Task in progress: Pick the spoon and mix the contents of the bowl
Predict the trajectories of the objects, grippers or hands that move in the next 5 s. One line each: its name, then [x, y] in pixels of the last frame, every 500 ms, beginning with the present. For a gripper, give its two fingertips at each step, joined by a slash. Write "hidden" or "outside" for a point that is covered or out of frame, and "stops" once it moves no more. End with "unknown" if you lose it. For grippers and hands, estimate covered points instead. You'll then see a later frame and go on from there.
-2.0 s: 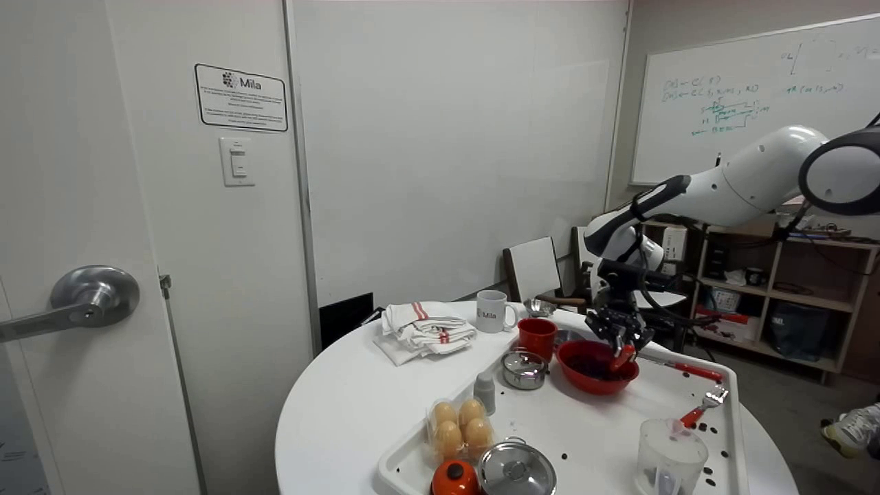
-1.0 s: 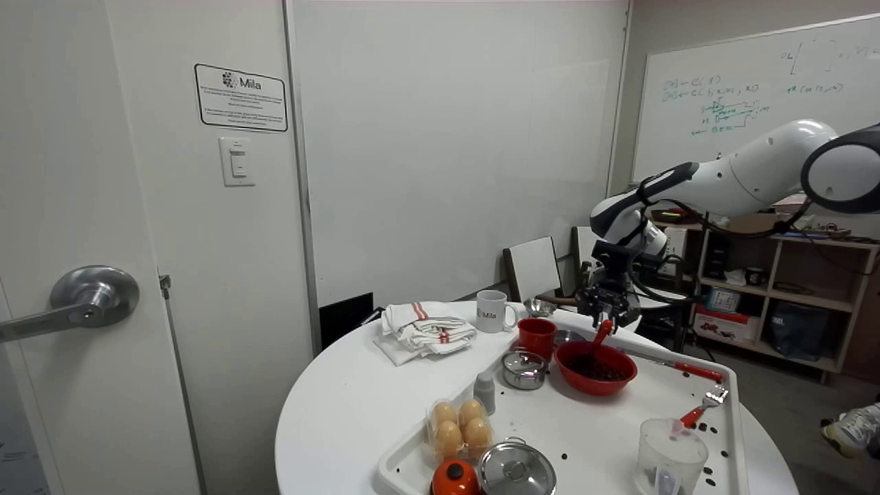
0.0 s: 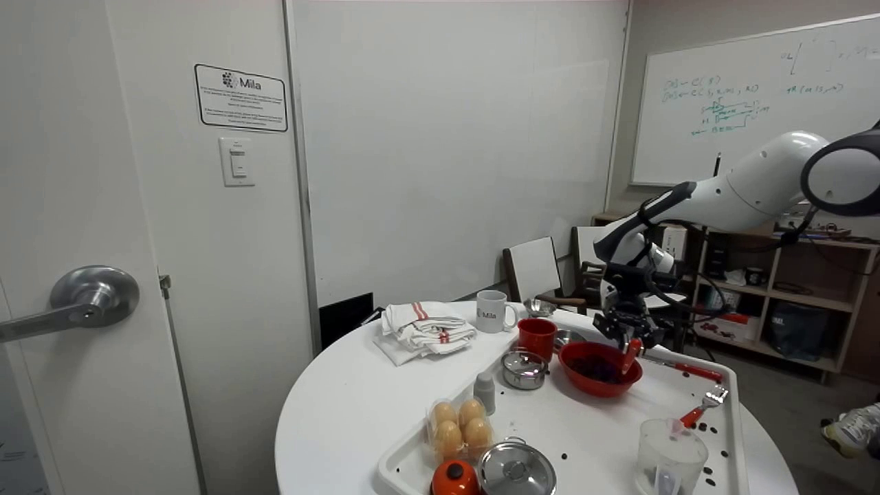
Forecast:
red-handled spoon: [626, 362] [610, 358] [597, 347] [594, 339] [602, 332] [611, 337] [604, 346] [596, 354] [598, 345] [600, 335] [602, 325]
gripper: [643, 358]/[632, 355] [626, 354]/[615, 351] [612, 346]/[601, 343] [607, 335]/[596, 332] [617, 322]/[608, 319] [626, 336]/[616, 332] [631, 364]/[620, 362] [618, 351]/[607, 348] [609, 332]/[599, 328] [609, 314]/[599, 310] [618, 316]/[608, 312]

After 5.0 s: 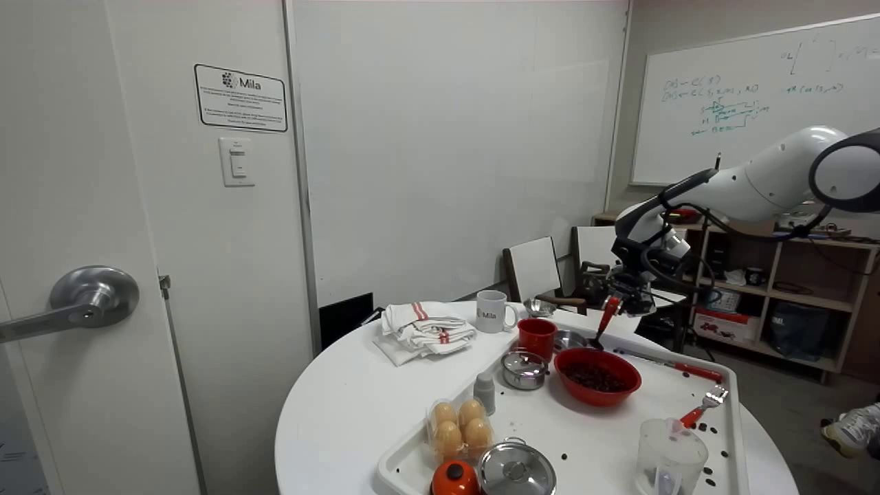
red-handled spoon: [602, 325] [595, 319] [592, 319] [591, 321] [601, 318] [617, 313] [634, 308] [647, 321] [659, 340] [654, 354] [645, 365]
gripper: [618, 316]/[608, 312] [612, 313]/[602, 309] [611, 318]/[602, 313] [612, 317]/[603, 312] [615, 326]/[607, 323] [623, 326]/[615, 323] [644, 316]/[637, 315] [688, 329]/[681, 332] [703, 345]/[699, 349] [694, 362]/[691, 365] [680, 371]/[678, 374]

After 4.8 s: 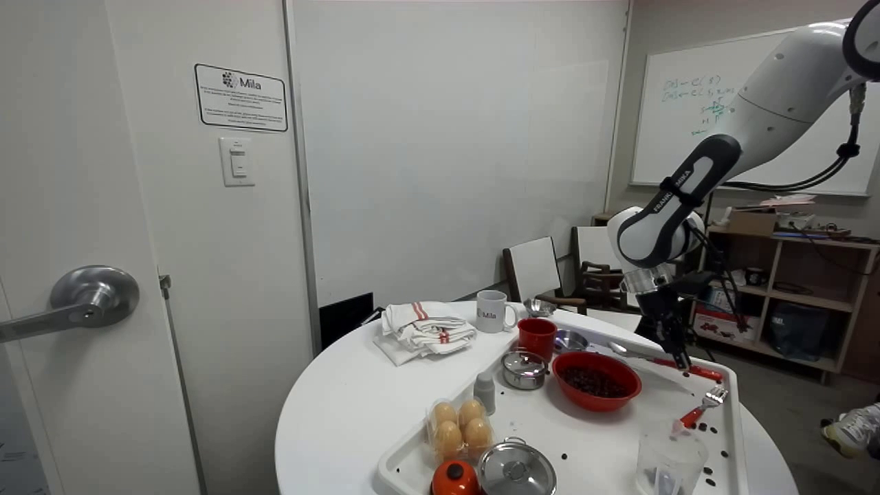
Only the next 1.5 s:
red-handled spoon: [649, 359] [640, 373] stops
gripper: [688, 367]/[686, 370] [670, 380]/[668, 383] [667, 386]/[662, 389] unknown

